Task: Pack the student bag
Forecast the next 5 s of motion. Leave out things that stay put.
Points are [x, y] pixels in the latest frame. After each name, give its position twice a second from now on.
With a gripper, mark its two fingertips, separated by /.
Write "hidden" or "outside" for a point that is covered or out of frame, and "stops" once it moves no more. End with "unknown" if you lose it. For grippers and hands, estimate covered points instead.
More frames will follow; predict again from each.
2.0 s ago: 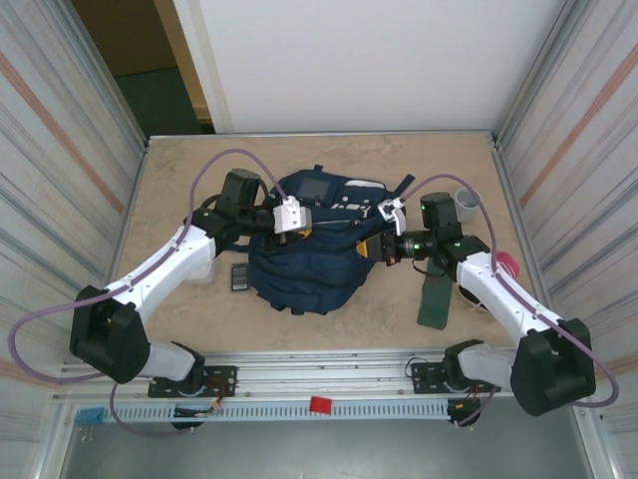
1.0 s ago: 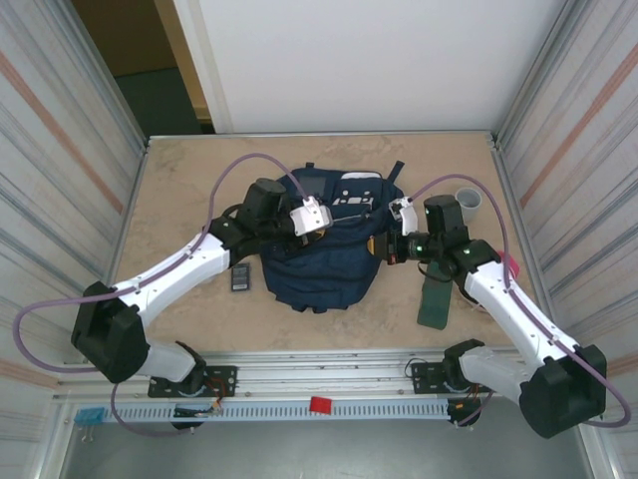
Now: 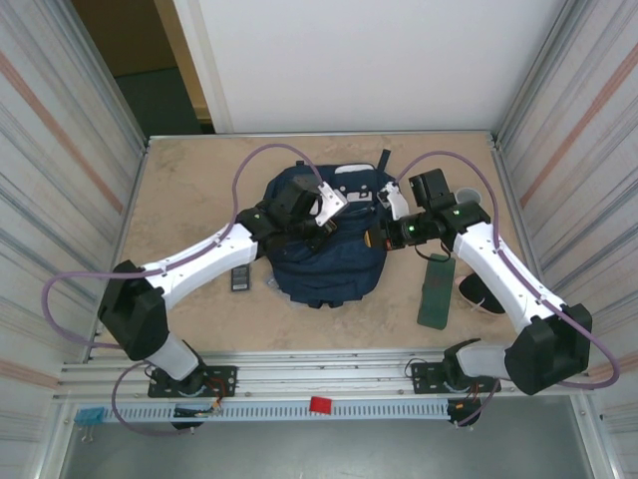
navy blue backpack: [328, 234] [328, 232] [327, 230] [327, 230] [326, 229] [327, 229] [329, 230] [331, 232] [337, 231] [345, 229] [346, 229]
left gripper: [332, 232]/[335, 228] [334, 232]/[337, 228] [334, 231]/[337, 227] [334, 231]/[337, 227] [332, 230]/[335, 226] [336, 237]/[342, 226] [331, 239]/[338, 227] [326, 240]/[335, 229] [323, 241]/[331, 229] [331, 255]/[336, 240] [338, 275]/[342, 262]
right gripper: [365, 236]/[366, 242] [367, 237]/[367, 244] [372, 232]/[373, 238] [369, 234]/[370, 241] [361, 234]/[362, 241] [353, 237]/[354, 244] [356, 235]/[362, 247] [359, 234]/[371, 250] [359, 232]/[374, 251] [355, 230]/[369, 250] [353, 228]/[366, 247]

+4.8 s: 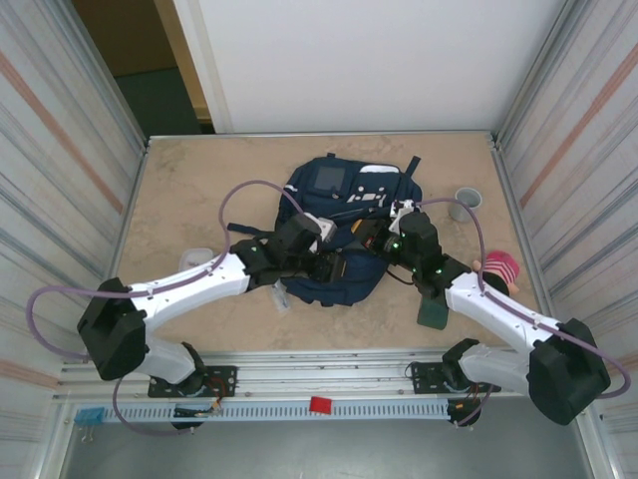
navy blue backpack: [346, 229] [347, 229] [347, 229] [348, 229] [349, 229] [355, 236] [357, 239] [357, 241] [360, 250] [357, 237] [353, 223]
left gripper: [342, 276]/[346, 262] [332, 273]/[336, 260] [323, 270]/[326, 258] [313, 266]/[316, 256] [322, 271]/[325, 261] [309, 263]/[312, 253] [307, 264]/[310, 254] [305, 259]/[308, 250] [301, 234]/[304, 225] [299, 243]/[301, 231] [297, 252]/[298, 238]
right gripper: [352, 230]/[365, 249] [355, 226]/[369, 246] [359, 223]/[373, 243] [362, 220]/[377, 239] [347, 237]/[363, 258] [366, 219]/[382, 235] [363, 221]/[380, 239] [363, 220]/[381, 237] [373, 197]/[384, 207] [368, 201]/[381, 213] [363, 205]/[378, 219]

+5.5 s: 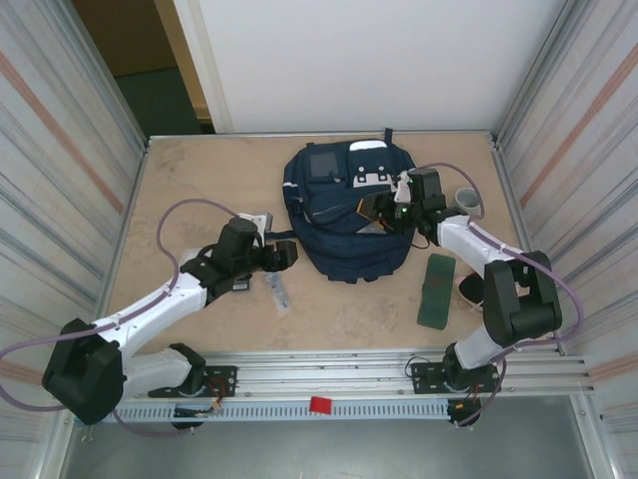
dark green pencil case: [437, 291] [437, 291] [437, 291] [437, 291] [437, 291] [437, 291] [437, 291] [436, 288] [434, 270] [431, 253] [430, 251]
left gripper: [295, 261]/[295, 244] [303, 245]/[303, 232] [333, 243]/[335, 230] [370, 246]/[373, 231] [390, 255]/[393, 241] [386, 259]/[388, 246] [372, 256]/[374, 243] [360, 253]/[362, 241] [355, 253]/[358, 243] [350, 253]/[354, 246] [350, 248]/[354, 242]
right gripper: [358, 210]/[375, 226] [374, 211]/[384, 226] [397, 214]/[405, 228] [422, 216]/[430, 230] [432, 242]/[443, 254] [427, 265]/[448, 280] [420, 275]/[453, 296] [414, 281]/[455, 306] [413, 270]/[441, 290] [413, 260]/[427, 275] [412, 259]/[423, 273]

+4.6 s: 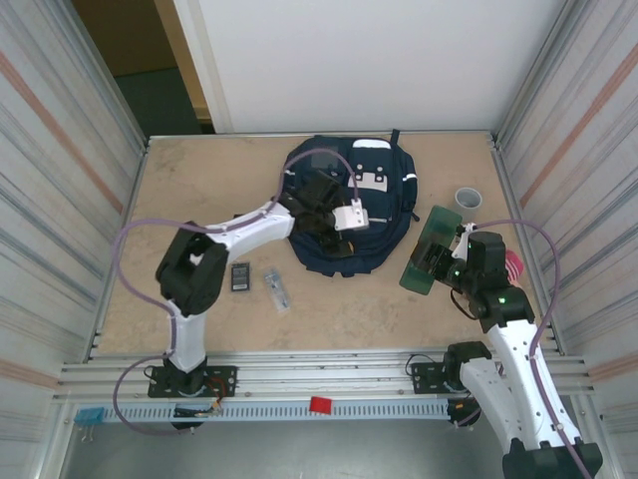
navy blue backpack: [348, 205] [348, 202] [348, 200] [348, 198] [343, 228] [340, 235] stops
dark green pencil case: [431, 249] [430, 251] [429, 253] [428, 254] [423, 250] [393, 246] [368, 240] [350, 234] [342, 235] hidden hidden
left gripper: [349, 253]/[353, 246] [351, 246]/[355, 241] [352, 239]/[356, 235] [354, 233]/[358, 229] [349, 213]/[355, 206] [349, 211]/[355, 202] [352, 212]/[357, 203] [351, 208]/[357, 199] [349, 207]/[355, 197] [348, 209]/[353, 199] [346, 211]/[352, 202]
right gripper: [413, 257]/[424, 271] [412, 259]/[423, 273] [411, 260]/[423, 275] [411, 261]/[423, 276] [408, 250]/[424, 268] [381, 243]/[401, 269] [360, 233]/[378, 268] [356, 224]/[372, 265] [349, 238]/[365, 272] [353, 240]/[369, 272] [359, 236]/[376, 269]

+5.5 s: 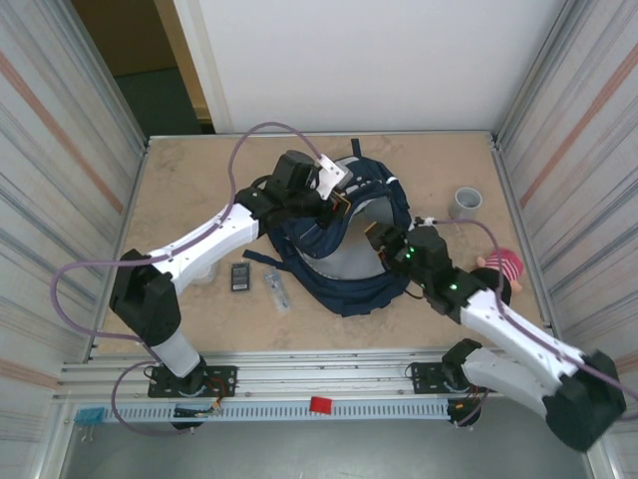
small black calculator: [240, 276] [240, 276] [240, 276] [240, 276] [240, 276] [244, 271] [265, 252] [307, 255] [318, 250] [408, 223] [421, 233]
left gripper: [345, 214]/[350, 205] [359, 256]/[366, 246] [336, 267]/[340, 253] [265, 281]/[289, 267] [215, 296]/[260, 287] [232, 286]/[258, 279] [273, 272]/[276, 257] [305, 285]/[318, 266] [313, 282]/[325, 263] [353, 281]/[359, 273] [350, 254]/[356, 247]
right gripper: [366, 233]/[384, 265] [378, 246]/[390, 265] [371, 247]/[379, 261] [359, 247]/[365, 259] [353, 249]/[359, 260] [347, 250]/[352, 261] [327, 253]/[330, 263] [318, 249]/[325, 262] [325, 246]/[329, 257] [407, 224]/[412, 231] [421, 234]/[427, 241]

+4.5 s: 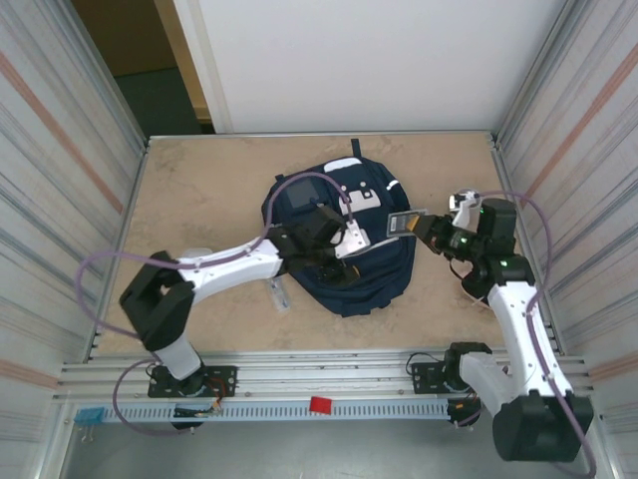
small black calculator: [408, 223] [421, 233] [413, 238] [375, 236] [337, 234] hidden hidden hidden hidden hidden hidden
left gripper: [353, 281]/[359, 273] [350, 254]/[356, 247] [347, 233]/[353, 226] [342, 222]/[347, 214] [337, 211]/[342, 202] [335, 209]/[340, 200] [345, 248]/[350, 241] [350, 269]/[357, 260] [341, 262]/[349, 252] [301, 250]/[308, 238] [270, 261]/[282, 252]
right gripper: [407, 224]/[412, 231] [421, 234]/[427, 241] [416, 239]/[422, 247] [381, 237]/[389, 247] [346, 235]/[356, 247] [356, 229]/[371, 246] [387, 236]/[399, 253] [388, 249]/[402, 273] [376, 249]/[392, 273] [378, 241]/[391, 258] [377, 233]/[390, 248]

